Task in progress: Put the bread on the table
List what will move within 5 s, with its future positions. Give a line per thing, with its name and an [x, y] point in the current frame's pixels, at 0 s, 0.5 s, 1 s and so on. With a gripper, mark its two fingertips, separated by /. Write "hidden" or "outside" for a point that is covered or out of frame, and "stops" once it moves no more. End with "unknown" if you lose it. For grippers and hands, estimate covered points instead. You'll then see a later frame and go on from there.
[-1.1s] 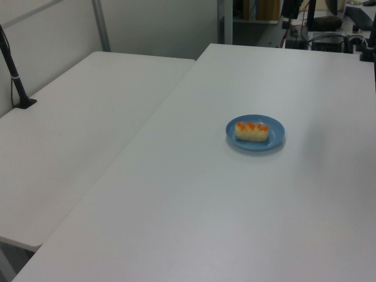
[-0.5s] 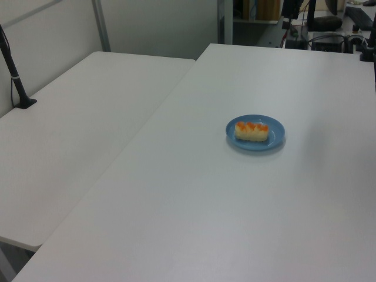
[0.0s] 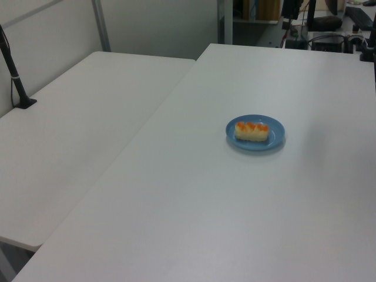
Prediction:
bread loaf: [251, 132] [251, 132] [251, 132] [251, 132] [251, 132] [251, 132] [251, 132] [251, 131] [249, 130] [241, 128] [235, 158]
gripper: [294, 20]/[286, 29] [294, 21]/[286, 31] [294, 21]/[286, 31] [294, 26]/[288, 36] [289, 48]/[284, 58] [277, 79]/[273, 91] [263, 109]/[257, 122] [255, 128]/[251, 138] [251, 129]/[250, 132] [243, 122]/[242, 124] [238, 156]/[236, 159]

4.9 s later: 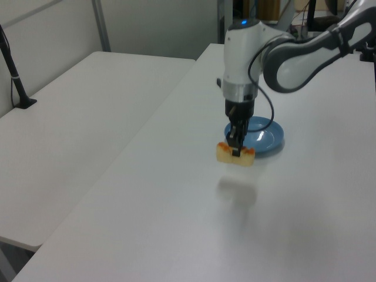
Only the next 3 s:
bread loaf: [236, 155] [231, 175] [227, 177] stops
gripper: [238, 152]/[237, 155] [233, 172]/[231, 176] [233, 163]/[225, 178] [235, 154]/[225, 172] [256, 76]/[241, 90] [283, 28]/[272, 38] [287, 20]/[277, 30]

